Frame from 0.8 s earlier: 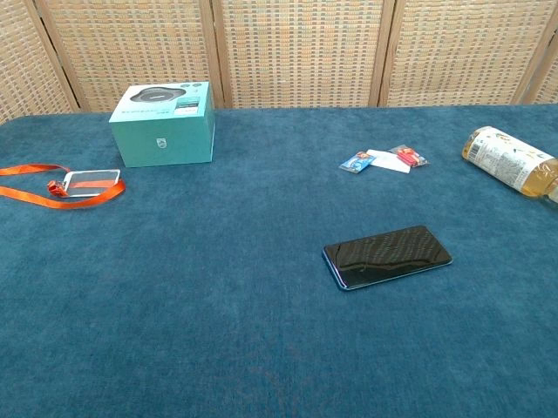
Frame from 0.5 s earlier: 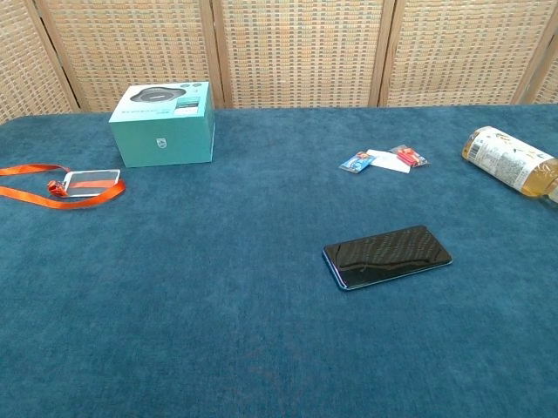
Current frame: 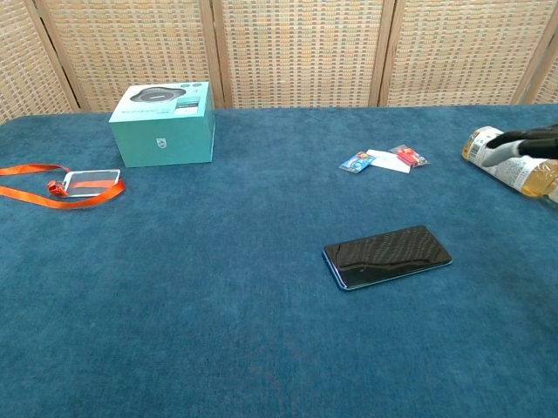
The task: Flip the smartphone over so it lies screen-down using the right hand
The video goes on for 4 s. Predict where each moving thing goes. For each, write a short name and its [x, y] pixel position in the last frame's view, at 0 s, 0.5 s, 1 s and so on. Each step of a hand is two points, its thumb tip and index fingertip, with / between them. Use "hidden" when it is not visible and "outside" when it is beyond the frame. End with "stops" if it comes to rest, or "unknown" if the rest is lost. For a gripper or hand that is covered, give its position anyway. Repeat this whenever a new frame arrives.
blue smartphone: [386, 256] [386, 256] [386, 256] [386, 256] [380, 257] [357, 245] [335, 223] [361, 212] [415, 248]
right robot hand: [556, 233]/[483, 165] [425, 276]/[355, 208] [402, 288]/[336, 229] [388, 295]/[329, 242] [370, 290]/[323, 241] [344, 270]/[305, 218] [327, 230]/[300, 172] [368, 204]/[356, 151] [459, 204]/[435, 143]

